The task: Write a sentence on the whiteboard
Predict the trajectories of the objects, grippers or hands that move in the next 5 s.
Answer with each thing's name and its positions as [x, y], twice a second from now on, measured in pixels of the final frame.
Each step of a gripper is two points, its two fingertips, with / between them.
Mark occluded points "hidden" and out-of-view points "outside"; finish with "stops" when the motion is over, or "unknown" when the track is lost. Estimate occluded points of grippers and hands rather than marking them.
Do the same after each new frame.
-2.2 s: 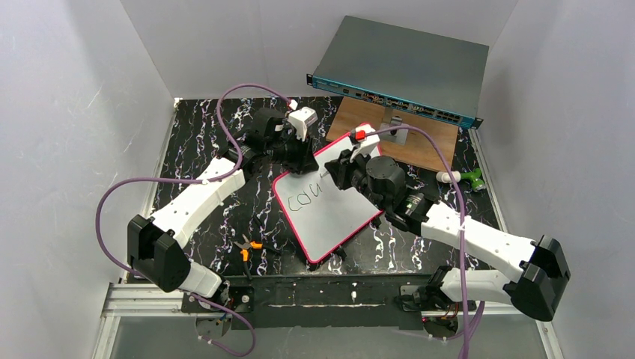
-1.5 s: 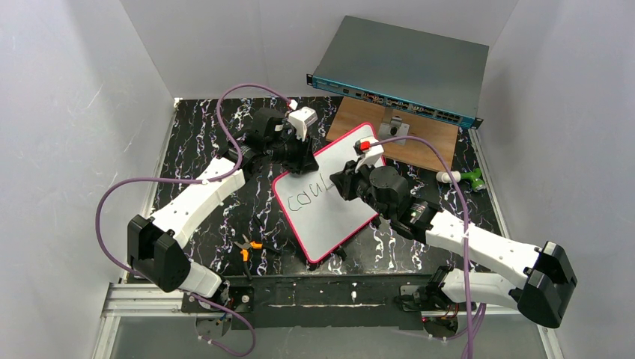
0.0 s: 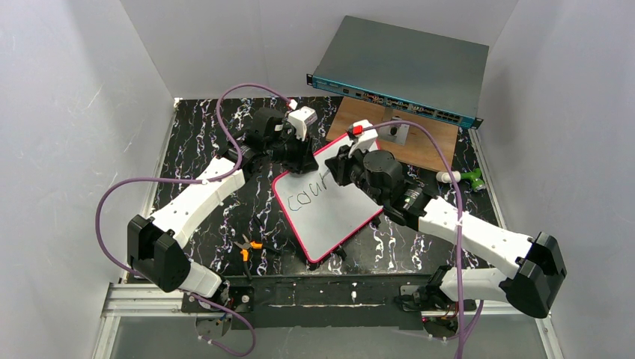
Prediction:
white marker pen: [334, 165] [345, 166] [356, 170] [359, 173] [361, 169] [360, 170] [358, 172] [357, 174] [353, 174] [348, 168] [343, 165]
robot's right gripper: [328, 160]/[331, 159] [332, 160]/[335, 159] [349, 167]/[352, 165] [353, 166]/[356, 164] [356, 162]/[359, 161] [354, 165]/[357, 164] [351, 166]/[354, 165] [349, 168]/[352, 167] [345, 168]/[348, 167] [339, 159]/[342, 158] [334, 159]/[337, 158]

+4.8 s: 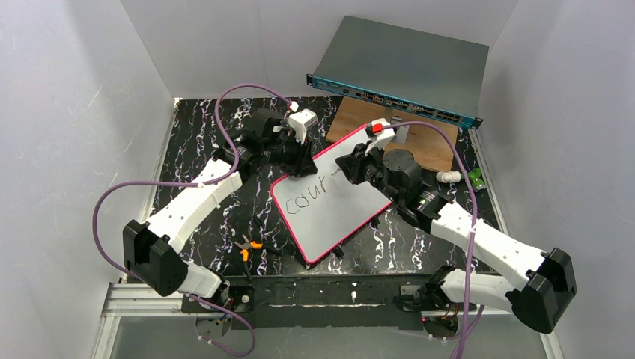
white marker pen: [345, 165] [341, 165] [340, 166] [339, 168] [340, 169] [342, 165] [342, 163] [346, 161] [354, 159] stops
robot's right gripper: [338, 159]/[341, 158] [333, 160]/[336, 158] [331, 162]/[333, 160] [331, 164]/[334, 163] [334, 166]/[337, 165] [337, 161]/[340, 160] [335, 156]/[338, 155] [338, 164]/[342, 163] [342, 162]/[345, 161] [350, 150]/[353, 149] [346, 148]/[349, 147]

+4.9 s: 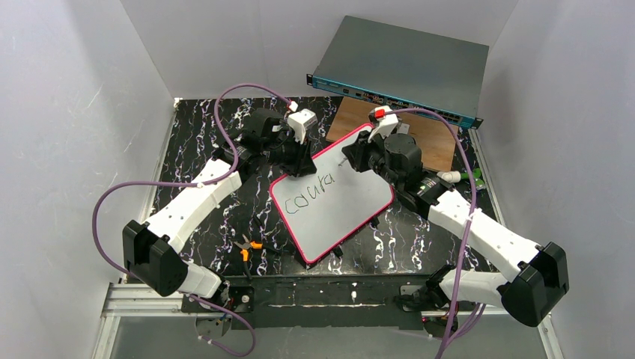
white marker pen: [351, 155] [348, 161] [353, 163] [356, 164] [359, 165] [360, 166] [358, 168] [355, 171] [359, 167] [364, 163] [366, 160]
robot's right gripper: [344, 148]/[347, 148] [341, 156]/[344, 155] [346, 159]/[349, 158] [349, 147]/[352, 146] [351, 156]/[354, 156] [351, 162]/[354, 161] [350, 165]/[352, 164] [346, 166]/[349, 165] [352, 159]/[355, 159] [360, 155]/[363, 154] [360, 153]/[363, 153]

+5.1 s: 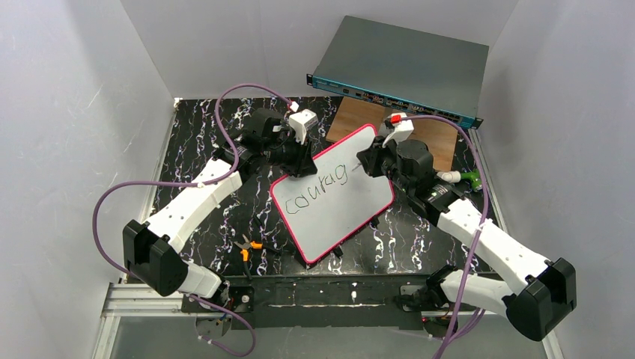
white marker pen: [366, 160] [364, 157] [368, 153] [364, 149] [361, 158] [370, 161] [381, 156] [383, 161] [369, 182] [373, 180] [385, 159]
robot's right gripper: [359, 153]/[363, 153] [357, 152]/[360, 151] [361, 147]/[364, 147] [356, 143]/[359, 143] [354, 155]/[357, 154] [364, 157]/[367, 156] [376, 147]/[380, 146] [376, 158]/[379, 157] [353, 183]/[355, 182] [370, 170]/[373, 169] [383, 139]/[386, 139]

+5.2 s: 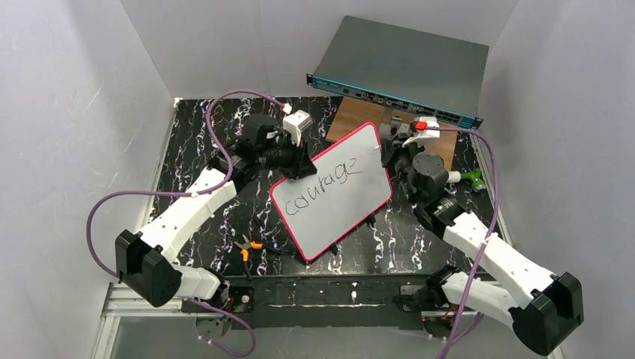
white marker pen: [389, 149] [383, 148] [378, 147] [379, 150] [382, 151] [378, 140] stops
robot's right gripper: [383, 137]/[386, 137] [375, 135]/[378, 135] [372, 137]/[375, 137] [374, 150]/[377, 150] [377, 143]/[380, 143] [369, 132]/[372, 132] [369, 129]/[372, 129] [372, 130]/[376, 130] [383, 138]/[387, 138] [378, 140]/[382, 140] [374, 129]/[377, 129]

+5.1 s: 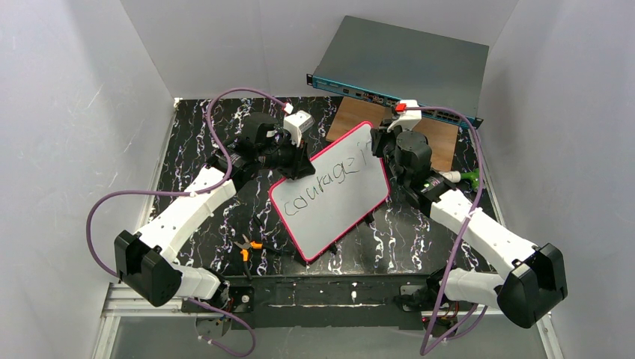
white marker pen: [378, 139] [379, 145] [379, 149] [379, 141] [380, 135] [382, 139] [386, 150] [398, 156] [398, 167] [380, 180] [370, 187]
robot's right gripper: [373, 129]/[377, 129] [373, 140]/[377, 140] [373, 142]/[377, 142] [371, 131]/[374, 131] [376, 125]/[379, 125] [376, 135]/[380, 135] [380, 144]/[383, 144] [399, 145]/[403, 146] [388, 167]/[391, 167] [371, 176]/[373, 176] [345, 191]/[347, 190]

